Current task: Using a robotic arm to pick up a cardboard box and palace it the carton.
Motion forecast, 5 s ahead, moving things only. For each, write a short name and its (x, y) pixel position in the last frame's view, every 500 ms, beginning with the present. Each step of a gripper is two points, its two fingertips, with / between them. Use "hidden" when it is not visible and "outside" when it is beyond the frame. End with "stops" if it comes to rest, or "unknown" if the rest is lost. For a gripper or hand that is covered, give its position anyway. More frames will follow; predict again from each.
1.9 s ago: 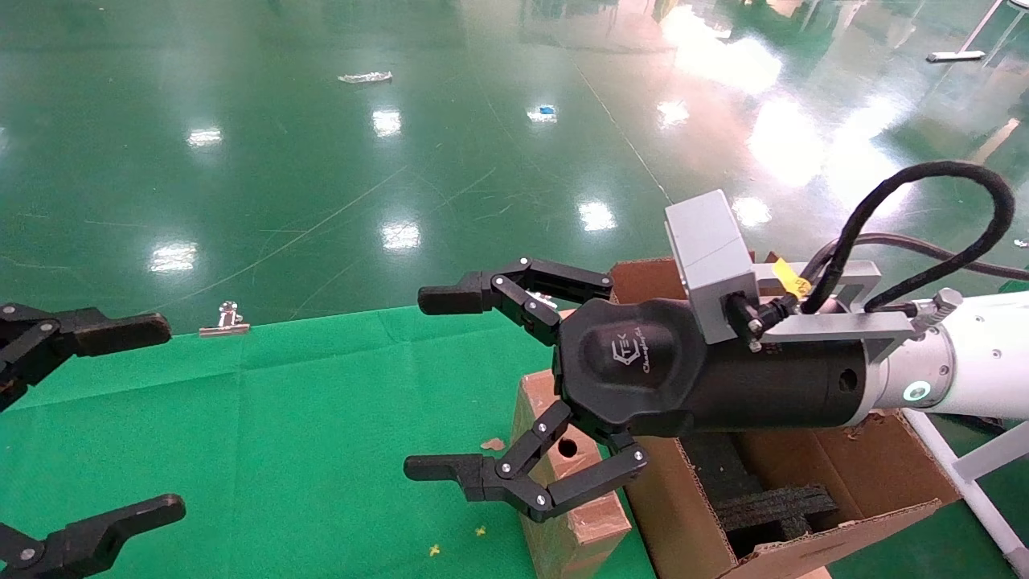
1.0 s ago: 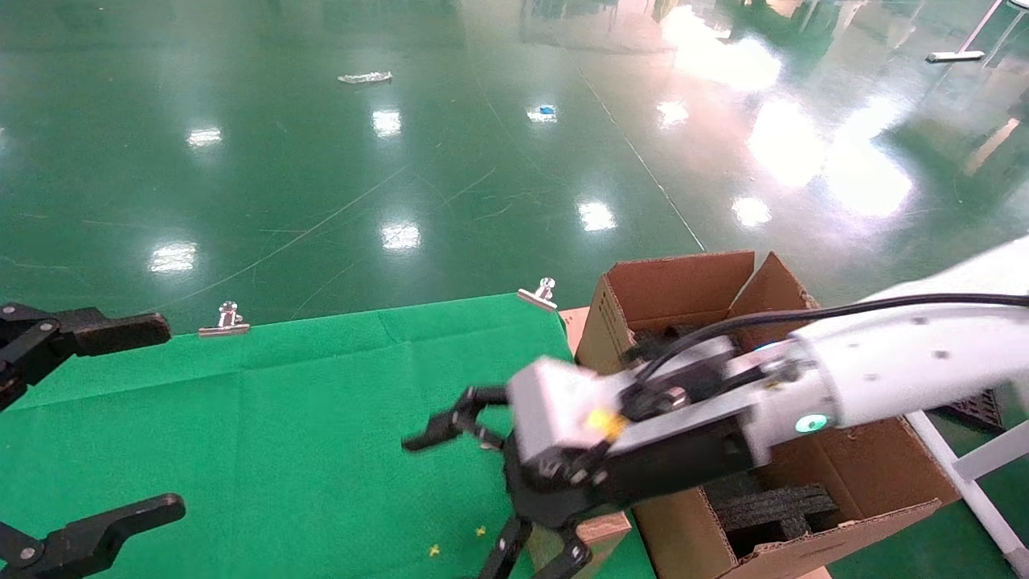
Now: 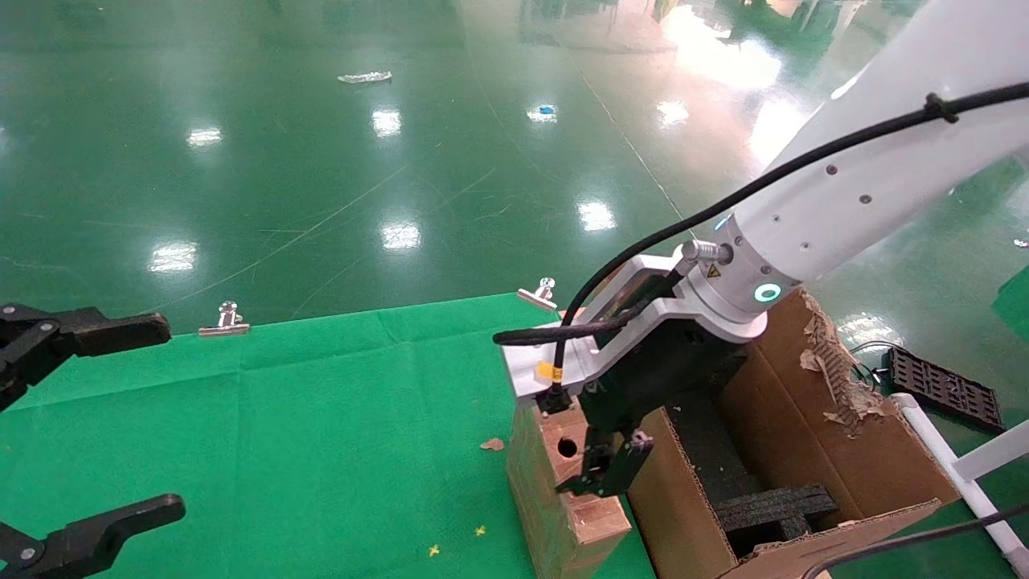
small brown cardboard box: (564, 484) (564, 484) (564, 484) (565, 484) (568, 484) (624, 380) (680, 275) (736, 170) (792, 310) (816, 396) (790, 407)
robot's left gripper: outside/(37, 407) outside/(37, 407) outside/(37, 407) outside/(37, 407) outside/(38, 407) (60, 565)/(53, 417) (83, 519)/(78, 442) (89, 488)/(88, 466) (90, 484)/(88, 470) (87, 507)/(83, 451) (67, 555)/(60, 421)
robot's right gripper: (554, 499)/(527, 418) (593, 486)/(569, 409) (550, 481)/(577, 419) (530, 484)/(572, 436) (547, 502)/(584, 456) (561, 490)/(585, 458) (562, 329)/(573, 317) (719, 208)/(731, 201) (803, 329)/(815, 327) (812, 379)/(825, 377) (783, 398)/(795, 395)

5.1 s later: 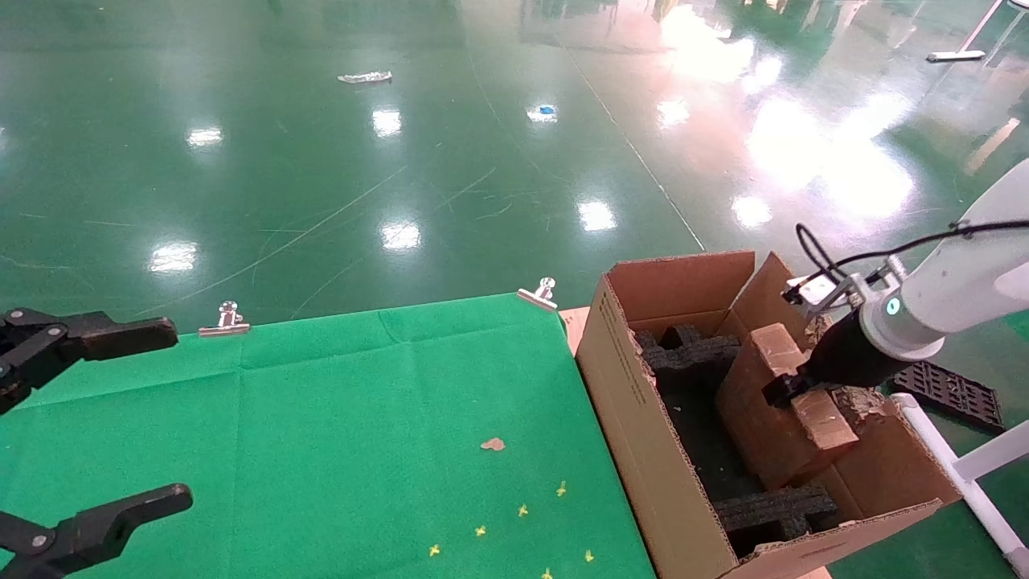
small brown cardboard box: (785, 409) (780, 418) (779, 423) (777, 428) (757, 438) (738, 449) stops
robot's left gripper: (62, 562)/(56, 418) outside/(39, 408) stops
robot's right gripper: (778, 403)/(790, 400) (775, 419)/(786, 416) (775, 419)/(790, 414) (766, 408)/(798, 397) (746, 297)/(792, 281) (739, 204)/(789, 182) (631, 242)/(668, 213) (528, 298)/(556, 254) (459, 361)/(478, 290) (429, 447)/(437, 329) (429, 484)/(432, 345)

